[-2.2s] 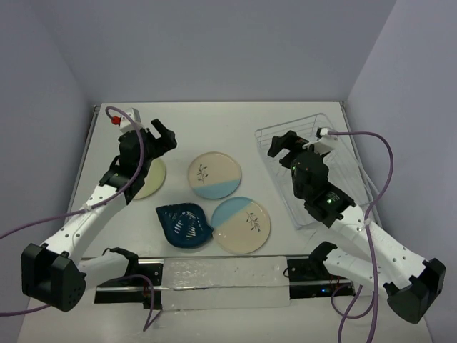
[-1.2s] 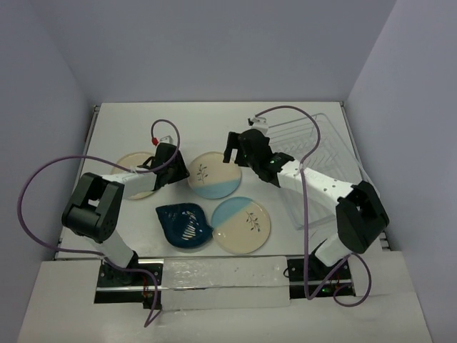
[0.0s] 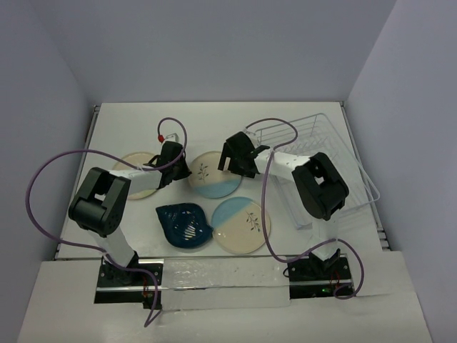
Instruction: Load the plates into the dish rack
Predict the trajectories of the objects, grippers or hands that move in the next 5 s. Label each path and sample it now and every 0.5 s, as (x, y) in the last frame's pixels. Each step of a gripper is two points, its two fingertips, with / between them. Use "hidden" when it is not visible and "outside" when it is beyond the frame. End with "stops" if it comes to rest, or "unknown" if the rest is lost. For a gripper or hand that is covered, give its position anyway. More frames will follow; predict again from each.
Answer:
small cream and blue plate: (215, 174) (214, 173) (212, 167) (209, 162) (209, 161) (239, 126) (292, 109) (329, 122) (330, 128) stops
robot's left gripper: (188, 172)/(189, 172) (189, 171)/(189, 171) (188, 171)/(189, 171) (193, 175)/(193, 175) (195, 177)/(195, 177) (180, 140)/(200, 134) (172, 138)/(194, 133) (170, 144)/(192, 139) (173, 144)/(195, 140) stops
robot's right gripper: (222, 169)/(243, 174) (219, 169)/(239, 174) (217, 157)/(236, 162) (202, 147)/(217, 151) (213, 152)/(216, 152) (227, 123)/(230, 122) (311, 91)/(315, 90) (332, 111)/(336, 110) (330, 118)/(334, 117) stops

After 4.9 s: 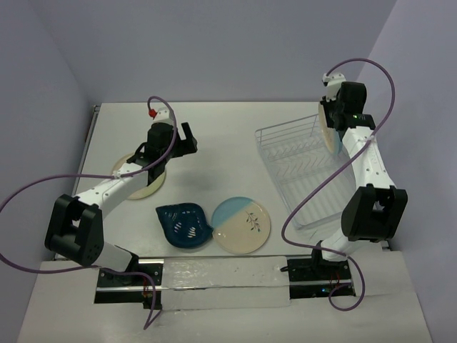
small cream and blue plate: (331, 128) (330, 126) (330, 124) (332, 124) (334, 127) (340, 119) (338, 129) (336, 140) stops
white wire dish rack: (314, 170) (314, 170) (314, 170) (315, 171) (318, 173) (318, 173) (318, 173) (320, 172) (322, 169) stops
robot's left gripper: (174, 145)/(195, 141) (175, 141)/(197, 137) (177, 140)/(199, 136) (177, 141)/(199, 136) (179, 139)/(200, 134) (180, 137)/(201, 132) stops
robot's right gripper: (331, 117)/(334, 116) (332, 116)/(335, 116) (335, 117)/(338, 116) (334, 119)/(337, 118) (337, 121)/(340, 120) (342, 112)/(346, 111) (343, 129)/(347, 128) (339, 132)/(343, 132) (339, 139)/(343, 138) (337, 133)/(349, 131) (339, 127)/(361, 126)

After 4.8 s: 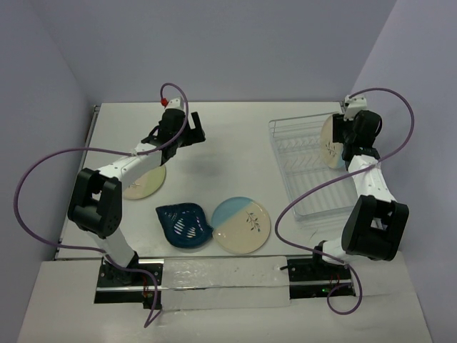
large cream and blue plate: (241, 225) (241, 225) (241, 225) (241, 225) (241, 225) (241, 225) (241, 225) (242, 216) (233, 203) (230, 200) (229, 198)
robot's left gripper: (182, 138)/(203, 133) (182, 138)/(203, 133) (178, 141)/(200, 136) (186, 147)/(207, 144) (201, 174)/(219, 177) (211, 197)/(230, 203) (215, 203)/(226, 206) (219, 202)/(219, 202) (204, 194)/(204, 194) stops
robot's right gripper: (337, 129)/(355, 127) (346, 120)/(373, 123) (342, 104)/(372, 107) (266, 74)/(293, 75) (241, 138)/(264, 142) (252, 191)/(276, 194) (251, 213)/(275, 213) (256, 216)/(280, 220) (251, 208)/(275, 212) (235, 195)/(258, 199) (235, 197)/(257, 201)

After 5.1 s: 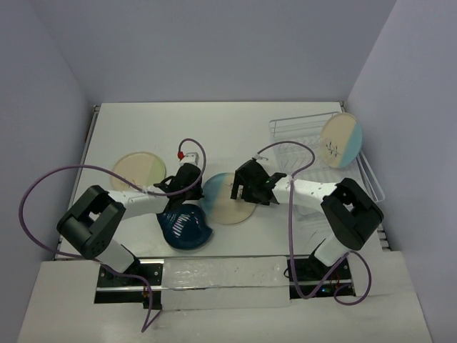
large cream and blue plate: (228, 198) (226, 195) (224, 190) (223, 190) (213, 184) (215, 179) (228, 170) (310, 106) (334, 112) (334, 125) (337, 126)
robot's left gripper: (202, 191)/(202, 191) (201, 189)/(201, 189) (199, 190)/(199, 190) (197, 190)/(197, 190) (208, 195)/(208, 195) (209, 195)/(209, 195) (201, 186)/(214, 185) (180, 169)/(201, 164) (164, 165)/(184, 156) (151, 160)/(171, 149) (144, 164)/(164, 152)
robot's right gripper: (233, 196)/(255, 200) (232, 190)/(253, 194) (231, 180)/(249, 185) (232, 181)/(247, 186) (205, 163)/(215, 166) (207, 174)/(215, 175) (224, 169)/(227, 168) (308, 93)/(312, 93) (330, 107)/(334, 106) (335, 118)/(338, 118) (338, 120)/(341, 120)

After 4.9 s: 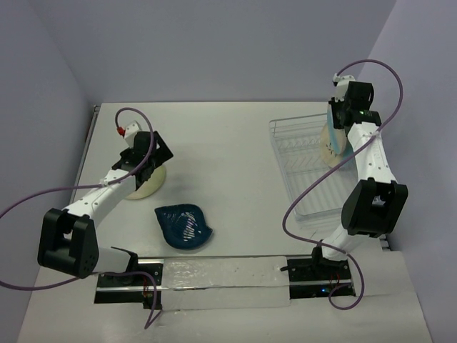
large cream and blue plate: (337, 126) (336, 125) (338, 119) (334, 121) (331, 128) (329, 133) (331, 138) (334, 141) stops
robot's left gripper: (145, 164)/(165, 151) (142, 163)/(162, 149) (142, 163)/(161, 149) (142, 161)/(162, 147) (143, 163)/(163, 150) (143, 163)/(163, 149) (143, 164)/(163, 151) (142, 163)/(162, 149) (121, 175)/(135, 155) (111, 192)/(120, 169) (123, 195)/(130, 179)
robot's right gripper: (338, 121)/(342, 120) (337, 120)/(341, 120) (339, 116)/(343, 116) (336, 116)/(339, 116) (332, 123)/(335, 122) (328, 129)/(331, 129) (328, 127)/(342, 124) (337, 117)/(359, 115) (322, 96)/(350, 93) (256, 84)/(280, 81) (209, 116)/(229, 114)

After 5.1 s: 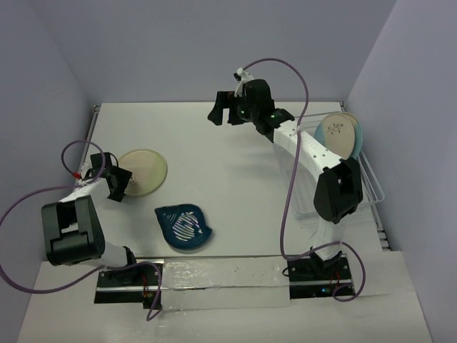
cream and green plate: (140, 172) (149, 160) (171, 156) (188, 160) (193, 162) (192, 161) (189, 156) (191, 154) (210, 136) (269, 107) (325, 114)
robot's left gripper: (124, 194)/(130, 178) (130, 177)/(130, 177) (153, 171)/(153, 171) (165, 172)/(165, 172) (170, 173)/(170, 173) (169, 173)/(169, 173) (168, 173)/(168, 173) (172, 172)/(172, 172) (160, 163)/(177, 151) (144, 163)/(163, 149) (136, 169)/(155, 155)
robot's right gripper: (209, 117)/(229, 115) (208, 118)/(228, 117) (203, 131)/(221, 130) (204, 143)/(224, 143) (199, 153)/(218, 156) (203, 156)/(217, 158) (198, 141)/(206, 142) (193, 155)/(195, 155) (207, 142)/(210, 141) (300, 85)/(304, 85) (326, 110)/(330, 110)

